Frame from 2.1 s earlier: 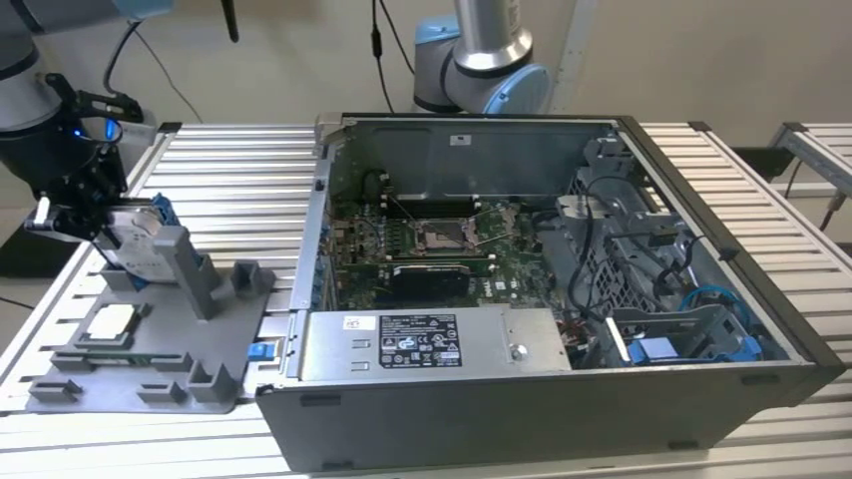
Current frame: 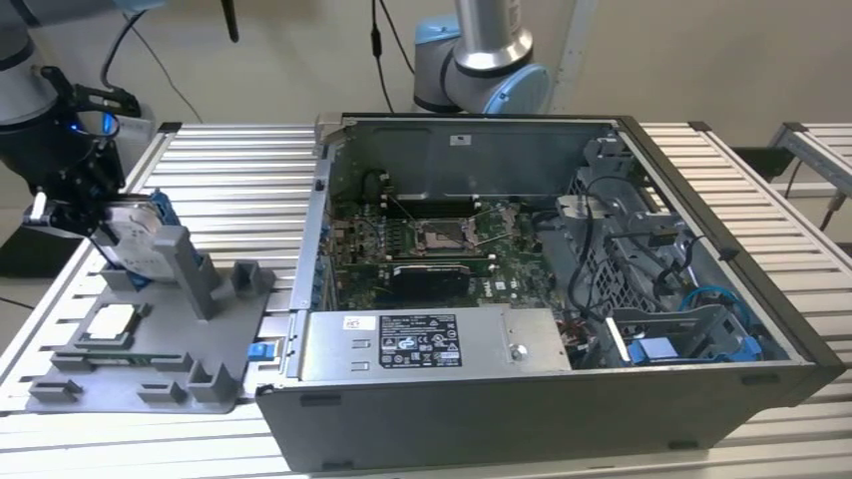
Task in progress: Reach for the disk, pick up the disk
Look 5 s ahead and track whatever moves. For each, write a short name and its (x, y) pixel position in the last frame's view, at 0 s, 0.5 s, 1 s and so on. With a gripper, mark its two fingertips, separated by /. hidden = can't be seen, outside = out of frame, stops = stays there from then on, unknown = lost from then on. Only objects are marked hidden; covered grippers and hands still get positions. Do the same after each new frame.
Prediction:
hard disk in blue caddy: (142, 241) (140, 236) (138, 232) (135, 227) (133, 223) (130, 218) (127, 213) (125, 208) (122, 203) (120, 198) (117, 193)
gripper: (120, 234)/(120, 234) (118, 231)/(118, 231) (115, 227)/(115, 227) (113, 222)/(113, 222) (110, 218)/(110, 218) (107, 213)/(107, 213) (104, 208)/(104, 208) (101, 202)/(101, 202) (97, 197)/(97, 197) (94, 192)/(94, 192) (91, 187)/(91, 187)

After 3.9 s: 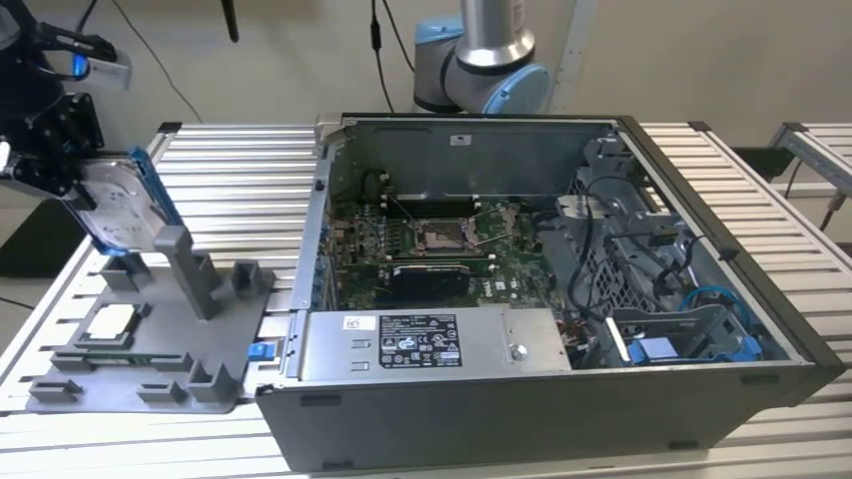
hard disk in blue caddy: (122, 204) (121, 199) (118, 194) (115, 189) (111, 182) (107, 176) (104, 170) (101, 164) (98, 158) (95, 153) (92, 147)
gripper: (98, 198)/(98, 198) (95, 193)/(95, 193) (92, 188)/(92, 188) (88, 183)/(88, 183) (85, 177)/(85, 177) (80, 169)/(80, 169) (77, 163)/(77, 163) (74, 158)/(74, 158) (70, 153)/(70, 153) (67, 148)/(67, 148) (63, 141)/(63, 141)

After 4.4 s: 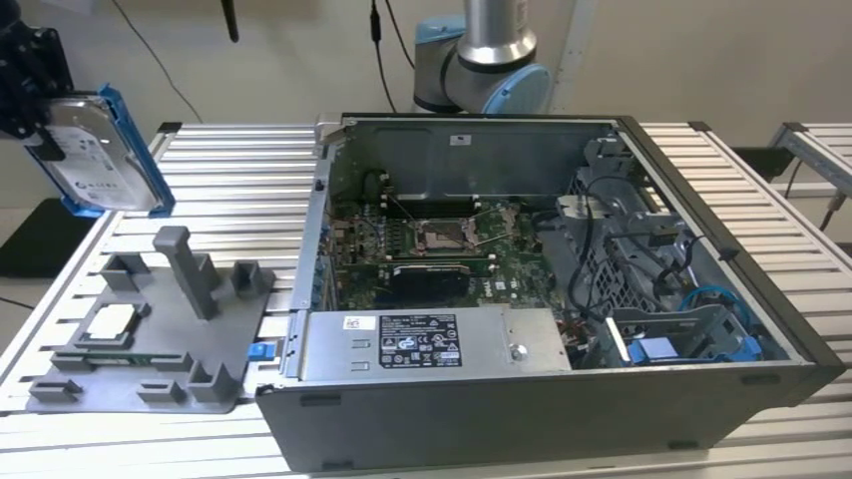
hard disk in blue caddy: (96, 154) (92, 148) (89, 143) (85, 137) (82, 130) (80, 126) (77, 122) (73, 117) (70, 111) (67, 105) (63, 98)
gripper: (68, 149)/(68, 149) (64, 143)/(64, 143) (60, 136)/(60, 136) (56, 130)/(56, 130) (53, 125)/(53, 125) (50, 120)/(50, 120) (48, 117)/(48, 117) (44, 111)/(44, 111) (40, 104)/(40, 104) (37, 99)/(37, 99) (33, 94)/(33, 94)

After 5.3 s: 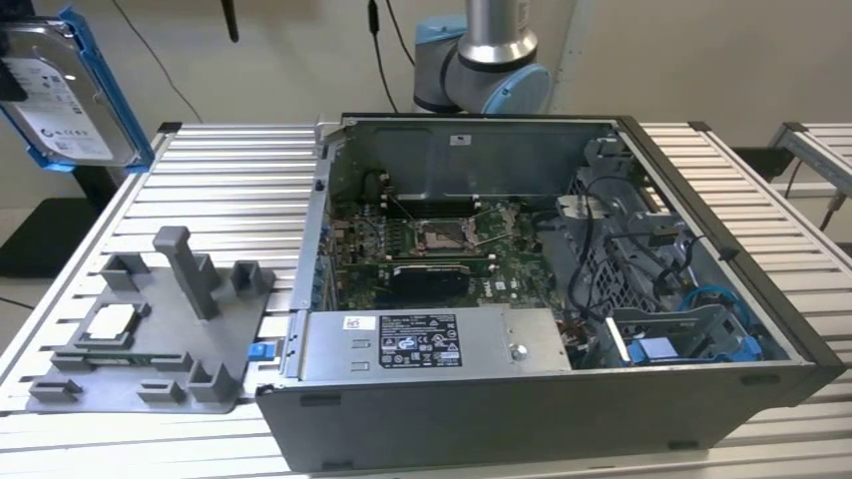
hard disk in blue caddy: (61, 94) (59, 89) (56, 84) (53, 79) (49, 72) (44, 62) (39, 51) (32, 36) (26, 25) (30, 19) (48, 21)
gripper: (31, 89)/(31, 89) (27, 83)/(27, 83) (24, 78)/(24, 78) (20, 72)/(20, 72) (17, 67)/(17, 67) (12, 58)/(12, 58) (4, 45)/(4, 45) outside outside outside (4, 13)/(4, 13)

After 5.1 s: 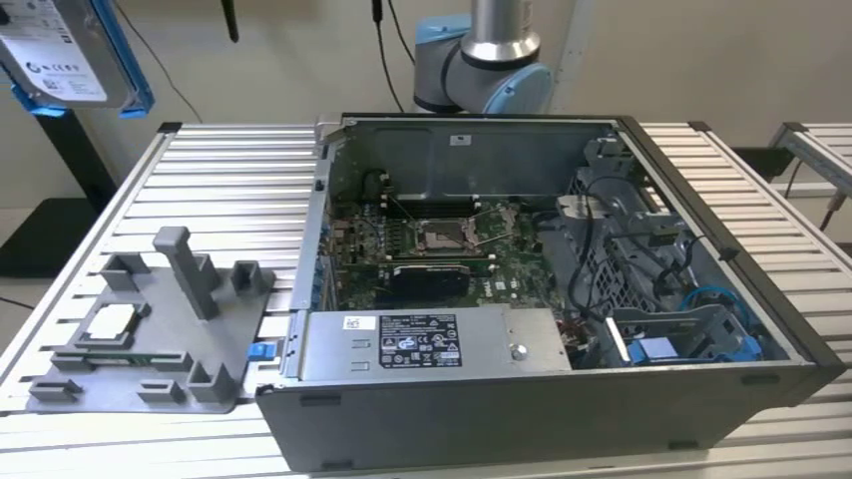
hard disk in blue caddy: (52, 21) (73, 26) (94, 31) (113, 34) (129, 37) (142, 39) (160, 40) (175, 42) (190, 44) (210, 45) (229, 46)
gripper: (9, 14)/(9, 14) (37, 19)/(37, 19) (61, 25)/(61, 25) (80, 28)/(80, 28) (98, 30)/(98, 30) (114, 32)/(114, 32) (129, 34)/(129, 34) (147, 36)/(147, 36) (162, 38)/(162, 38) (175, 39)/(175, 39) (189, 41)/(189, 41)

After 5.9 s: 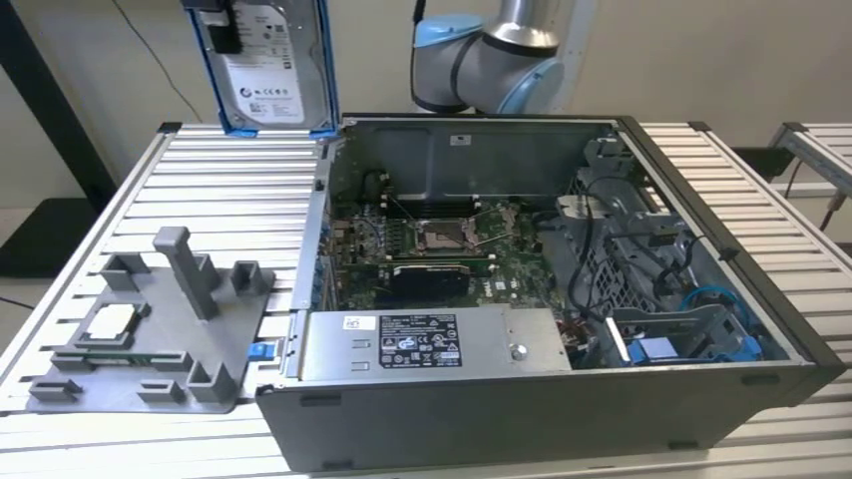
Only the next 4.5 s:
hard disk in blue caddy: (264, 48) (290, 50) (315, 51) (338, 51) (363, 52) (381, 52) (397, 52) (408, 52) (422, 52) (437, 52)
gripper: (235, 44)/(235, 44) (262, 45)/(262, 45) (289, 46)/(289, 46) (315, 47)/(315, 47) (335, 47)/(335, 47) (354, 48)/(354, 48) (369, 48)/(369, 48) (379, 48)/(379, 48) (391, 49)/(391, 49) (407, 49)/(407, 49)

